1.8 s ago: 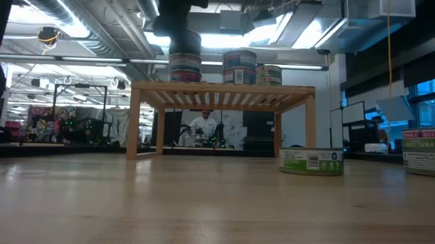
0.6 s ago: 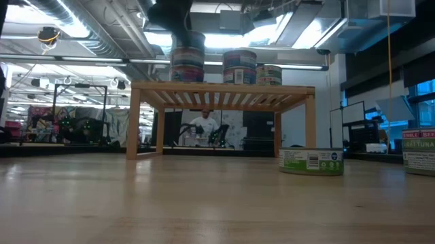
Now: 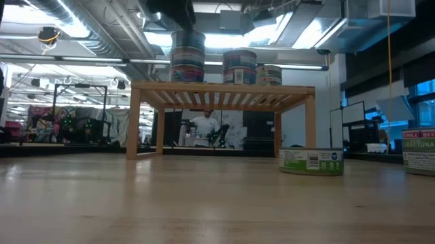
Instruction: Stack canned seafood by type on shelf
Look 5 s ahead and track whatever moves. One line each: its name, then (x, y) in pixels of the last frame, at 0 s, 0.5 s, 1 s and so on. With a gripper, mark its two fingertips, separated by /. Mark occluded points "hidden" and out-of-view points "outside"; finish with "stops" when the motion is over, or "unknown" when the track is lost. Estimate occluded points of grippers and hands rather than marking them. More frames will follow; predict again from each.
green tuna can: (311, 161) (311, 161) (311, 161) (311, 161) (311, 161) (311, 161) (313, 161) (313, 161) (318, 162) (324, 165) (325, 166)
robot's left gripper: (195, 25)/(192, 33) outside (225, 31)/(241, 16) (261, 86)/(286, 69) (273, 125)/(301, 112) (270, 144)/(293, 136) (269, 151)/(291, 144) (270, 159)/(293, 153) (276, 159)/(288, 156) (282, 159)/(283, 158) (282, 159)/(282, 159)
robot's right gripper: outside outside (358, 3)/(337, 17) (357, 63)/(338, 74) (363, 105)/(348, 114) (357, 112)/(349, 123) (345, 125)/(338, 134) (346, 126)/(340, 135) (359, 126)/(349, 137) (360, 126)/(350, 137) (362, 105)/(351, 119)

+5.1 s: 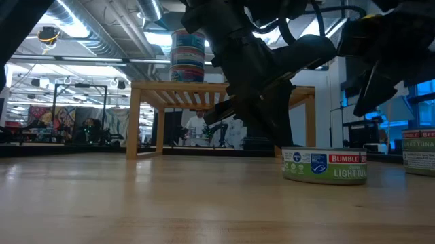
green tuna can: (325, 166) (326, 165) (328, 164) (329, 164) (331, 165) (333, 165) (336, 164) (338, 165) (340, 164) (343, 162) (347, 161)
robot's left gripper: (282, 159)/(282, 159) (283, 157)/(283, 157) (292, 152)/(292, 152) (296, 149)/(296, 149) (297, 149)/(297, 149) (298, 144)/(298, 144) (301, 142)/(301, 142) (302, 142)/(302, 142) (304, 141)/(304, 141) (306, 141)/(306, 141) (308, 130)/(308, 130)
robot's right gripper: (367, 101)/(356, 116) (360, 103)/(351, 119) (355, 119)/(348, 135) (346, 128)/(341, 143) (347, 136)/(342, 150) (348, 135)/(342, 149) (349, 133)/(342, 149) (346, 137)/(339, 154) (346, 136)/(338, 153) (352, 121)/(342, 140) (363, 122)/(351, 142)

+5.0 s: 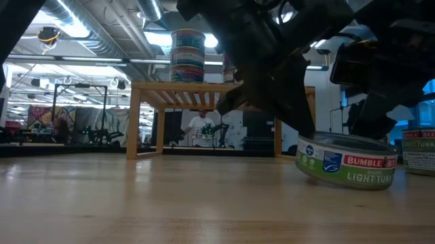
green tuna can: (347, 161) (347, 159) (347, 158) (348, 157) (349, 157) (347, 156) (346, 154) (330, 148) (325, 173) stops
robot's left gripper: (308, 130)/(308, 130) (310, 124)/(310, 124) (312, 122)/(312, 122) (312, 121)/(312, 121) (312, 121)/(312, 121) (313, 120)/(313, 120) (313, 119)/(313, 119) (312, 120)/(312, 120) (307, 110)/(307, 110) (272, 81)/(278, 72) (254, 107)/(273, 87)
robot's right gripper: (363, 122)/(351, 142) (357, 123)/(346, 145) (353, 126)/(340, 151) (351, 127)/(338, 152) (346, 131)/(332, 156) (351, 132)/(333, 161) (350, 123)/(330, 154) (339, 129)/(331, 142) (335, 134)/(334, 136) (346, 129)/(341, 136) (388, 100)/(349, 139)

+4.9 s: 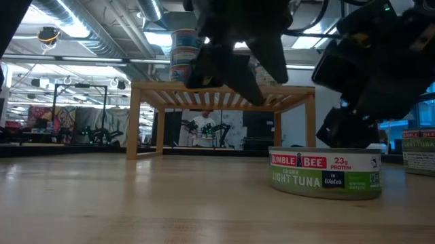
green tuna can: (325, 173) (325, 173) (325, 173) (327, 173) (325, 175) (323, 170) (319, 166) (320, 165) (323, 155) (332, 144) (351, 121)
robot's left gripper: (258, 102)/(277, 81) (253, 138)/(270, 124) (257, 154)/(274, 141) (260, 163)/(277, 150) (269, 155)/(270, 155) (270, 156)/(270, 156) (275, 153)/(275, 153) (279, 150)/(279, 150) (285, 143)/(285, 143) (292, 136)/(292, 136) (306, 121)/(306, 121)
robot's right gripper: (359, 114)/(333, 145) (417, 42)/(360, 91) (415, 15)/(353, 53) (406, 64)/(353, 61) (429, 113)/(363, 100) (409, 124)/(353, 105) (400, 137)/(350, 112) (383, 136)/(341, 111) (385, 136)/(342, 111) (396, 131)/(351, 103) (412, 118)/(370, 84)

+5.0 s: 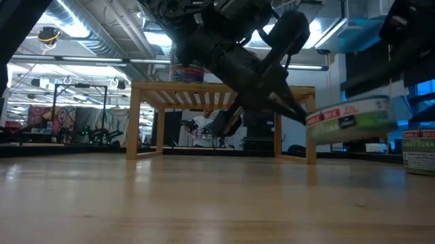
green tuna can: (351, 121) (359, 110) (365, 99) (370, 88) (374, 73) (373, 59) (367, 37) (338, 30) (304, 51) (289, 73) (283, 74)
robot's left gripper: (306, 121)/(306, 121) (309, 116)/(309, 116) (316, 106)/(316, 106) (325, 94)/(325, 94) (325, 93)/(329, 86) (326, 80)/(336, 56) (317, 74)/(325, 51) (257, 41)/(263, 26) (264, 15)/outside stops
robot's right gripper: (412, 118)/(370, 84) (419, 115)/(380, 78) (405, 114)/(372, 76) (400, 106)/(370, 71) (390, 87)/(374, 68) (390, 64)/(372, 46) (385, 47)/(368, 32) (352, 12)/outside (304, 59)/(301, 48) (292, 79)/(290, 71) (286, 79)/(284, 71)

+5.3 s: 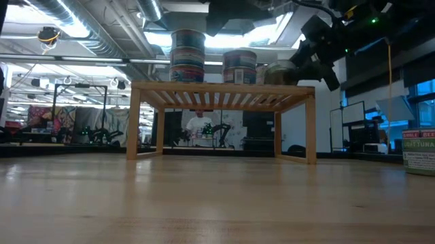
green tuna can: (282, 75) (281, 75) (281, 75) (279, 79) (276, 78) (281, 79) (282, 79) (282, 78) (281, 77) (276, 72) (272, 70)
wooden slatted shelf: (222, 122) (222, 122) (222, 122) (220, 122) (216, 122) (215, 122) (213, 122) (211, 122) stops
teal seafood can: (188, 41) (188, 41) (188, 41) (188, 41) (184, 41) (183, 41) (181, 41) (179, 41) stops
blue and pink seafood can: (188, 58) (188, 58) (188, 58) (187, 58) (183, 58) (182, 58) (180, 58) (178, 58) stops
blue and pink seafood can: (187, 75) (187, 75) (187, 75) (186, 75) (183, 75) (182, 75) (180, 75) (178, 75) stops
red and blue seafood can: (240, 60) (240, 60) (240, 60) (239, 60) (235, 60) (234, 60) (232, 60) (230, 59) stops
red and blue can with barcode: (240, 76) (240, 76) (240, 76) (239, 76) (235, 76) (234, 77) (232, 76) (230, 76) stops
robot's left gripper: (264, 15)/(268, 0) (264, 15)/outside (264, 15)/outside (265, 15)/(269, 0) (265, 14)/outside (265, 15)/outside (264, 16)/(269, 2) (264, 17)/(269, 2) (263, 21)/(268, 8) (263, 22)/(269, 10) (275, 22)/(282, 10)
robot's right gripper: (284, 79)/(281, 70) (284, 80)/(281, 71) (283, 80)/(281, 71) (281, 87)/(279, 77) (276, 86)/(275, 76) (281, 90)/(280, 79) (276, 90)/(274, 74) (276, 89)/(274, 76) (276, 87)/(274, 79) (272, 77)/(269, 68) (270, 73)/(267, 64)

